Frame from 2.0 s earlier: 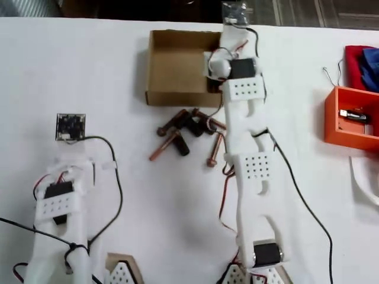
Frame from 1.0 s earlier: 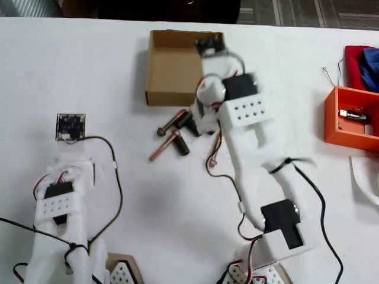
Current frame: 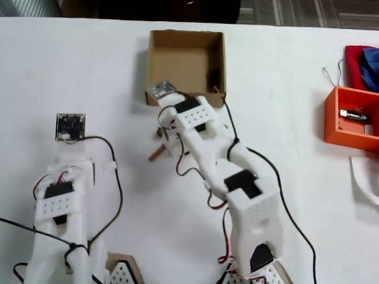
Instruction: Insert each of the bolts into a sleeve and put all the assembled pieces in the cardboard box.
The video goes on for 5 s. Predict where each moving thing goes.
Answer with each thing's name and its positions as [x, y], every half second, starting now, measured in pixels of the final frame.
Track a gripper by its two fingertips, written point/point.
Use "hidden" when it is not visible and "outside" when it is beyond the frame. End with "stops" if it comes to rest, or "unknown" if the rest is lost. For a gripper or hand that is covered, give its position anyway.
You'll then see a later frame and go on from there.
black sleeve: [181, 146] [184, 144] [213, 139] [250, 134] [268, 134] stops
copper bolt: [165, 146] [165, 146] [165, 146] [165, 146] [165, 146] [165, 146] [164, 145] [162, 144] [157, 154] [152, 162] [152, 162]
left gripper: [77, 179]/[84, 179] [77, 179]/[84, 179] [94, 166]/[104, 170] [114, 149]/[130, 157] [142, 134]/[157, 144] [157, 135]/[170, 147] [158, 139]/[169, 149] [157, 138]/[165, 145] [151, 147]/[161, 157] [147, 153]/[158, 166] [149, 151]/[161, 162]
right gripper: [176, 149]/[190, 141] [178, 147]/[190, 140] [207, 142]/[220, 138] [243, 136]/[257, 136] [261, 136]/[275, 137] stops

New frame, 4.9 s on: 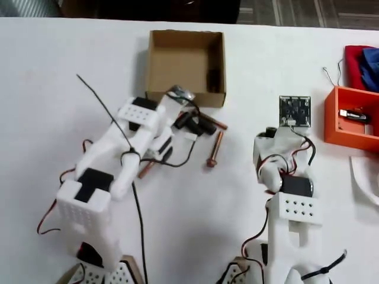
black sleeve: [270, 135] [270, 135] [270, 135] [270, 136] [266, 137] [245, 143] [236, 138] [224, 135] [223, 133] hidden hidden
copper bolt: [152, 162] [152, 162] [151, 161] [146, 147] [140, 120] [149, 115] [142, 96] [158, 86] [196, 93] [216, 99] [228, 104]
left gripper: [150, 152]/[162, 163] [146, 149]/[160, 159] [148, 149]/[159, 158] [146, 136]/[154, 142] [138, 109]/[147, 115] [143, 111]/[153, 115] [136, 93]/[147, 96] [151, 80]/[166, 83] [188, 87]/[202, 90] [209, 94]/[222, 97] [222, 99]/[234, 102]
right gripper: [263, 137]/[277, 138] [263, 137]/[277, 138] [263, 137]/[277, 138] [263, 137]/[277, 138] [259, 138]/[273, 138] [237, 141]/[252, 140] [229, 136]/[243, 134] [217, 134]/[232, 130] stops

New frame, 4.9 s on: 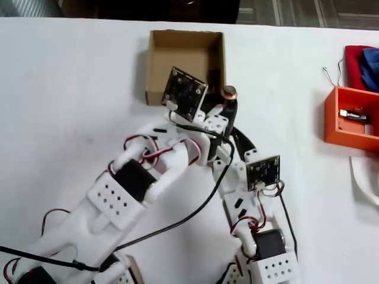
black sleeve: hidden hidden hidden [224, 133] [224, 133] [224, 133] [224, 133] [231, 128] [242, 104] hidden hidden
copper bolt: [228, 104] [227, 104] [227, 104] [225, 110] [223, 119] [224, 125] [226, 129] [232, 125] [242, 100] hidden hidden
left gripper: [222, 99]/[234, 102] [221, 99]/[233, 102] [221, 98]/[233, 102] [219, 104]/[231, 108] [217, 114]/[229, 118] [215, 116]/[228, 122] [183, 109]/[203, 116] [86, 110]/[105, 109] [85, 158]/[97, 159] [82, 178]/[91, 180] [80, 180]/[89, 180]
right gripper: [216, 131]/[232, 128] [216, 131]/[232, 128] [216, 131]/[232, 128] [216, 131]/[232, 128] [216, 132]/[232, 129] [216, 132]/[232, 129] [217, 132]/[233, 129] [225, 126]/[240, 124] [234, 103]/[250, 102] [234, 80]/[249, 80] [224, 67]/[237, 67]

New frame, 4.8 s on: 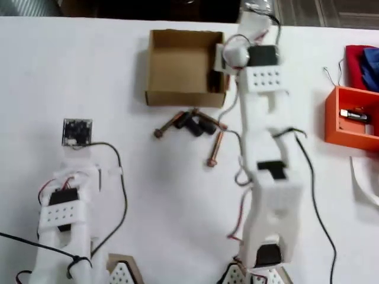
copper bolt: hidden hidden [207, 66] hidden hidden hidden hidden hidden hidden [204, 79] [204, 79]
left gripper: [79, 180]/[89, 180] [81, 180]/[90, 180] [82, 180]/[92, 180] [82, 180]/[92, 180] [82, 180]/[92, 180] [82, 180]/[92, 180] [82, 180]/[92, 180] [82, 180]/[92, 180] [82, 180]/[93, 180] [82, 180]/[96, 180] [82, 179]/[105, 179]
right gripper: [230, 67]/[244, 66] [214, 68]/[228, 67] [202, 70]/[214, 68] [201, 75]/[213, 72] [200, 78]/[212, 76] [199, 78]/[212, 76] [198, 79]/[211, 76] [198, 79]/[212, 76] [202, 78]/[218, 76] [202, 90]/[217, 86] [194, 120]/[209, 114]

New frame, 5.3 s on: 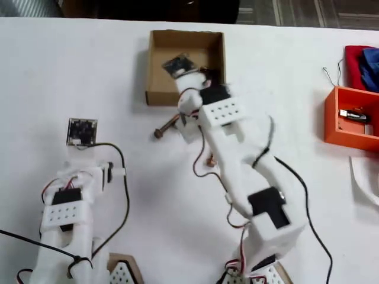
black sleeve: hidden hidden [194, 127] hidden hidden hidden [191, 132] [190, 136] [189, 146] hidden hidden
right gripper: [189, 138]/[204, 131] [188, 135]/[203, 128] [187, 131]/[202, 124] [184, 130]/[200, 122] [181, 130]/[197, 121] [182, 131]/[197, 124] [184, 133]/[197, 128] [184, 138]/[196, 132] [184, 148]/[195, 142] [187, 169]/[199, 163] [186, 169]/[198, 163]

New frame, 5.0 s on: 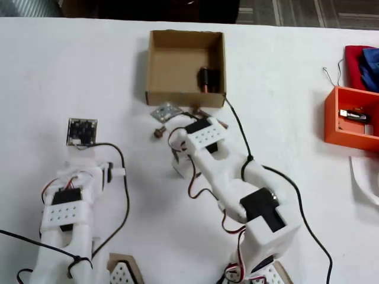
black sleeve: hidden hidden hidden hidden hidden [259, 111] [285, 92] [301, 82] [297, 86] stops
copper bolt: [169, 124] [169, 124] [169, 124] [169, 124] [169, 124] [169, 124] [169, 124] [169, 124] [168, 124] [163, 122] [156, 128]
left gripper: [82, 178]/[110, 178] [82, 178]/[110, 178] [82, 178]/[110, 178] [82, 178]/[110, 178] [82, 178]/[110, 178] [104, 156]/[128, 165] [127, 127]/[146, 140] [151, 122]/[167, 135] [155, 122]/[166, 137] [155, 122]/[160, 130] [146, 130]/[150, 137]
right gripper: [186, 169]/[198, 163] [186, 169]/[198, 163] [187, 165]/[199, 159] [189, 161]/[201, 155] [190, 157]/[203, 151] [242, 123]/[257, 119] [276, 98]/[292, 96] [292, 87]/[309, 88] [288, 91]/[304, 92] stops

